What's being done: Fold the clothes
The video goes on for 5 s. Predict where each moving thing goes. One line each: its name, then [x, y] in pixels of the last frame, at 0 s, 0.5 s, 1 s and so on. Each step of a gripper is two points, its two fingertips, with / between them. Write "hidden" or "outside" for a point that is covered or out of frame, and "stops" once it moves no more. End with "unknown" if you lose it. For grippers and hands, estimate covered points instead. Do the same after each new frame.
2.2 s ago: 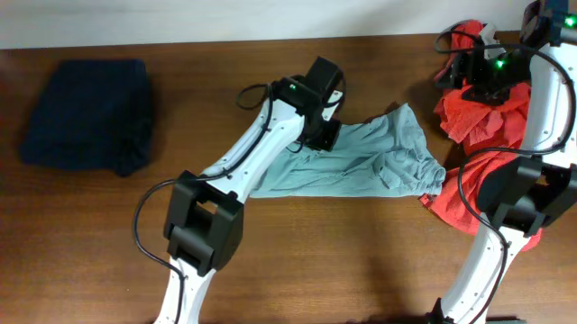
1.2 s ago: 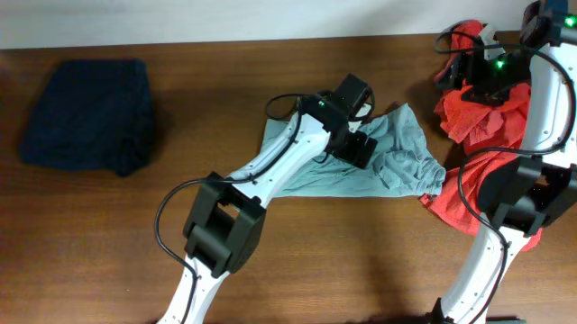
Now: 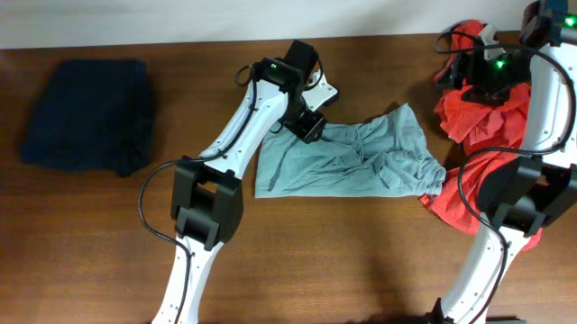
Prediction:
light teal garment: [352, 160] [352, 160] [352, 160] [352, 160] [351, 161] [351, 161] [351, 161] [351, 161] [351, 161] [351, 161] [340, 159]
robot's left gripper: [303, 126]/[319, 138] [310, 137]/[316, 142] [313, 144]/[313, 144] [342, 162]/[342, 162] [359, 178]/[378, 202] [333, 149]/[363, 172] [303, 135]/[315, 140] [272, 141]/[285, 144] [253, 147]/[268, 148] [259, 156]/[271, 157] [265, 157]/[265, 157]
robot's right gripper: [435, 85]/[460, 97] [436, 86]/[462, 97] [436, 86]/[462, 97] [436, 86]/[462, 98] [436, 86]/[462, 97] [436, 95]/[458, 106] [435, 95]/[458, 107] [431, 96]/[456, 107] [427, 97]/[454, 108] stops

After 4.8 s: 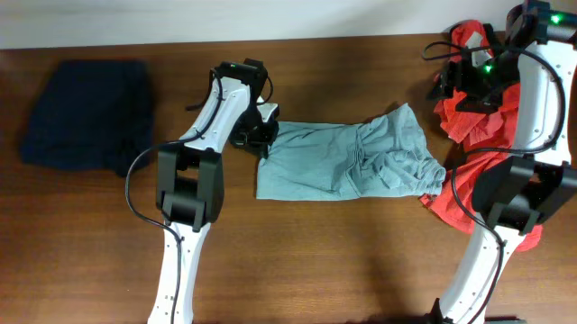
light teal garment: [351, 161] [324, 156] [308, 152] [307, 151] [307, 151] [307, 151] [310, 150] [315, 149] [308, 146] [287, 144] [277, 144]
robot's left gripper: [267, 157]/[267, 157] [248, 152]/[248, 152] [227, 145]/[227, 145] [227, 145]/[227, 145] [226, 144]/[226, 144] [226, 143]/[226, 143] [226, 143]/[226, 143] [229, 142]/[229, 142] [230, 142]/[230, 142] [233, 140]/[233, 140] [235, 138]/[235, 138]
robot's right gripper: [427, 97]/[454, 108] [427, 97]/[454, 108] [412, 96]/[440, 105] [391, 118]/[418, 125] [378, 135]/[398, 143] [368, 138]/[385, 145] [366, 149]/[366, 150] [391, 146]/[391, 146] [371, 135]/[372, 135] [315, 124]/[315, 124] [277, 126]/[277, 126]

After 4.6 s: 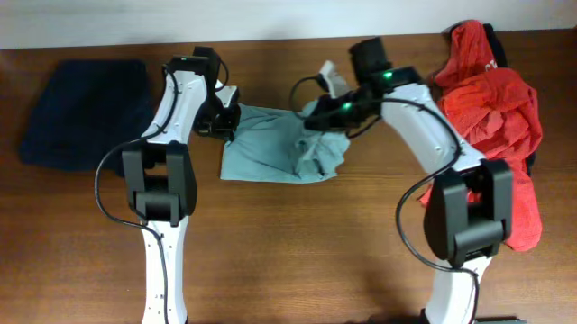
light teal garment: [282, 144] [276, 144] [269, 145] stops
robot's left gripper: [233, 139]/[233, 139] [235, 138]/[235, 138] [236, 138]/[236, 138] [237, 137]/[237, 137] [226, 133]/[232, 133] [171, 94]/[193, 91] [168, 90]/[191, 87] stops
robot's right gripper: [305, 125]/[305, 125] [272, 125]/[272, 125] [257, 129]/[258, 129] [234, 132]/[263, 127] [246, 121]/[278, 118] [266, 142]/[287, 138] [259, 173]/[264, 172] [248, 172]/[254, 169] [260, 128]/[278, 121] [262, 134]/[275, 129] [265, 142]/[276, 137]

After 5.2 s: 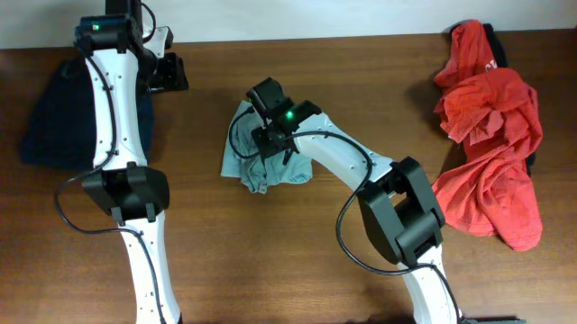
light teal garment: [268, 146] [267, 144] [263, 140] [263, 140] [263, 140] [263, 140] [259, 138] [253, 137] [245, 133] [233, 127] [221, 121]
robot's left gripper: [166, 91]/[189, 88] [166, 91]/[188, 88] [166, 91]/[188, 88] [168, 91]/[190, 88] [179, 98]/[200, 94] [285, 107]/[307, 114] [302, 149]/[322, 160] [285, 138]/[303, 149] [253, 145]/[272, 154] [243, 130]/[258, 145] [246, 118]/[265, 136]
robot's right gripper: [270, 140]/[270, 139] [251, 111]/[252, 110] [242, 102]/[242, 101] [224, 116]/[257, 99] [299, 73]/[339, 70] [410, 65]/[447, 80] [416, 66]/[453, 83] [416, 67]/[453, 84] [417, 66]/[453, 82] [417, 64]/[453, 80] [417, 60]/[454, 76]

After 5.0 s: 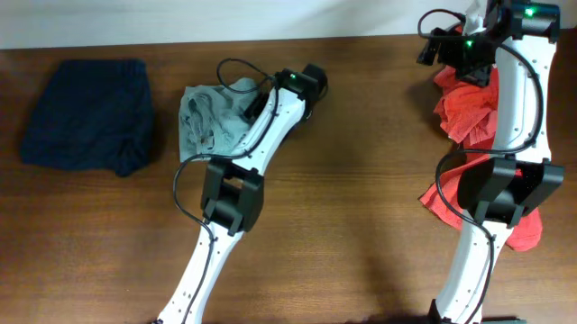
light teal garment: [221, 121] [221, 121] [221, 121] [221, 121] [220, 122] [217, 121] [204, 108] [144, 65] [77, 61] [77, 78] [92, 101]
robot's left gripper: [246, 118]/[265, 136] [246, 108]/[278, 113] [205, 110]/[238, 98] [171, 121]/[202, 118] [180, 129]/[206, 130] [194, 131]/[195, 131] [179, 102]/[181, 102] [125, 62]/[127, 60] [48, 57]/[49, 54] [63, 68]/[64, 65] [92, 118]/[92, 115]

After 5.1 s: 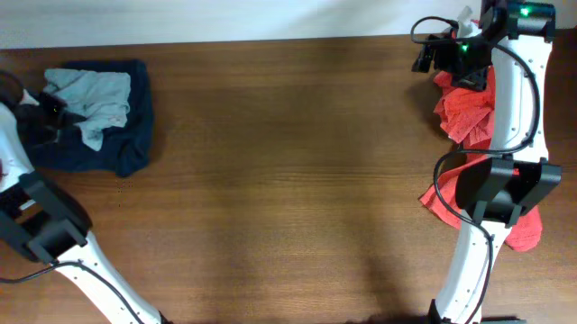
robot's left gripper: [87, 124]/[88, 121] [76, 148]/[86, 112] [78, 139]/[87, 100] [105, 133]/[134, 110] [83, 99]/[123, 80] [48, 72]/[102, 58] [46, 71]/[107, 62] stops
robot's right gripper: [412, 68]/[449, 82] [412, 67]/[449, 81] [406, 67]/[443, 80] [406, 67]/[443, 80] [416, 48]/[457, 59] [427, 34]/[484, 29] [501, 78]/outside [506, 81]/outside [491, 67]/outside outside [455, 108]/[522, 105]

